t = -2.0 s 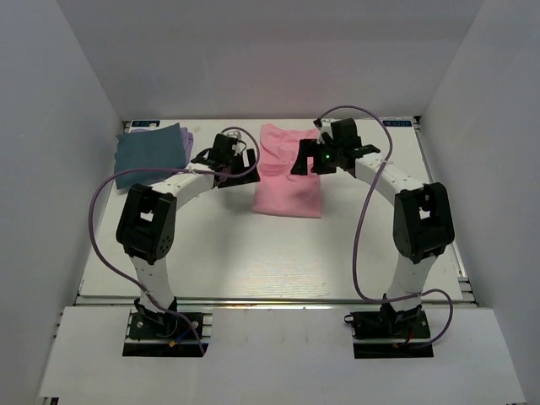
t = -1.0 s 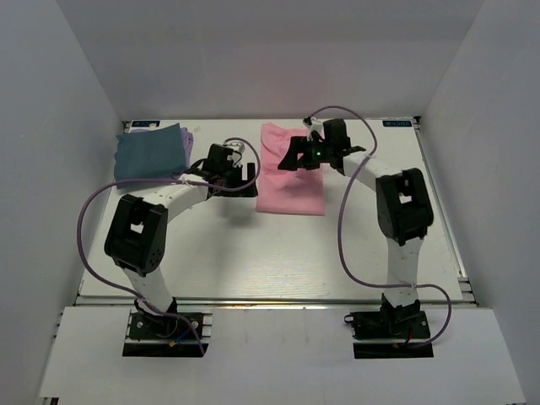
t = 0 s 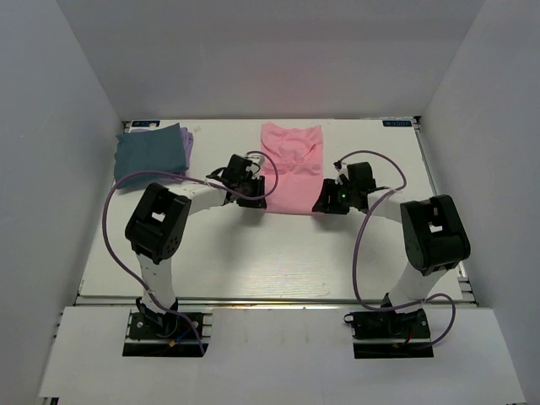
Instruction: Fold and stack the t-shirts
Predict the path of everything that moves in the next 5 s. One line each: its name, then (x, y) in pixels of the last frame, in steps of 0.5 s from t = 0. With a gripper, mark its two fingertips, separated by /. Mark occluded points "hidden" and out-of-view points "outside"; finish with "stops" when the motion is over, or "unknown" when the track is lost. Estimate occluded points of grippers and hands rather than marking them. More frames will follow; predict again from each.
pink t-shirt: (291, 170) (291, 186) (288, 209) (283, 210) (280, 200) (277, 191) (275, 184) stops
robot's left gripper: (258, 206)/(266, 207) (263, 223)/(263, 223) (264, 228)/(264, 228) (255, 207)/(255, 207) (250, 178)/(250, 178) (250, 163)/(250, 163) (235, 160)/(257, 154) (248, 162)/(269, 159) (257, 157)/(276, 157) (250, 153)/(270, 151) (239, 146)/(260, 143)
robot's right gripper: (313, 209)/(323, 211) (320, 223)/(320, 223) (330, 237)/(330, 237) (323, 210)/(323, 210) (316, 181)/(316, 181) (310, 163)/(310, 163) (298, 156)/(312, 162) (295, 155)/(310, 160) (284, 160)/(298, 166) (286, 158)/(300, 167) (290, 151)/(305, 159)

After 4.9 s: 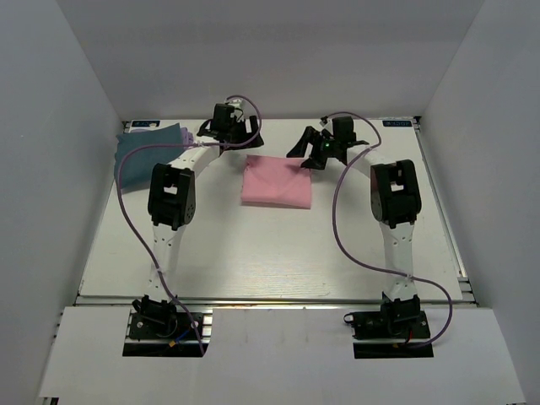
pink t-shirt: (277, 181) (277, 181) (273, 181) (269, 181) (248, 171) (208, 152) (183, 136) (167, 132) (164, 136) (168, 131) (166, 111)
robot's left gripper: (243, 145)/(263, 143) (234, 159)/(256, 156) (250, 181)/(263, 180) (259, 179)/(259, 179) (231, 150)/(231, 150) (194, 133)/(194, 133) (168, 116)/(168, 116) (143, 120)/(143, 120) (133, 129)/(133, 129) (152, 121)/(152, 121) (152, 99)/(152, 99)
robot's right gripper: (288, 155)/(301, 164) (309, 169)/(328, 173) (320, 191)/(340, 194) (330, 200)/(352, 202) (334, 207)/(357, 210) (337, 211)/(360, 213) (336, 210)/(360, 212) (332, 211)/(355, 214) (329, 210)/(351, 213) (326, 210)/(348, 213) (325, 209)/(347, 212)

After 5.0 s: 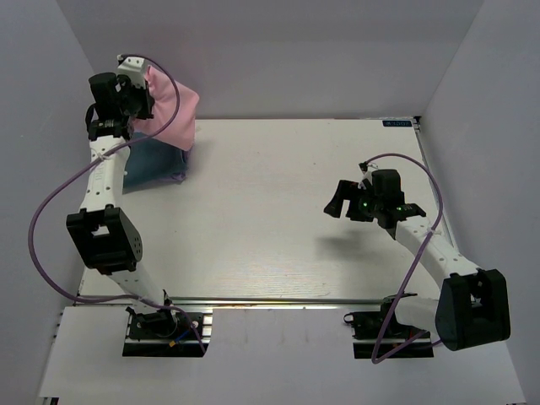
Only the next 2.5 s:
pink t-shirt: (166, 111) (164, 123) (160, 132) (157, 140) (154, 149) (154, 149)
robot's left gripper: (152, 99)/(152, 99) (150, 113)/(150, 113) (141, 137)/(141, 137) (116, 137)/(142, 135) (142, 130)/(166, 126) (226, 185)/(251, 186)
robot's right gripper: (325, 209)/(347, 212) (325, 210)/(346, 213) (325, 212)/(346, 215) (324, 212)/(345, 216) (325, 207)/(347, 211) (336, 215)/(359, 218)

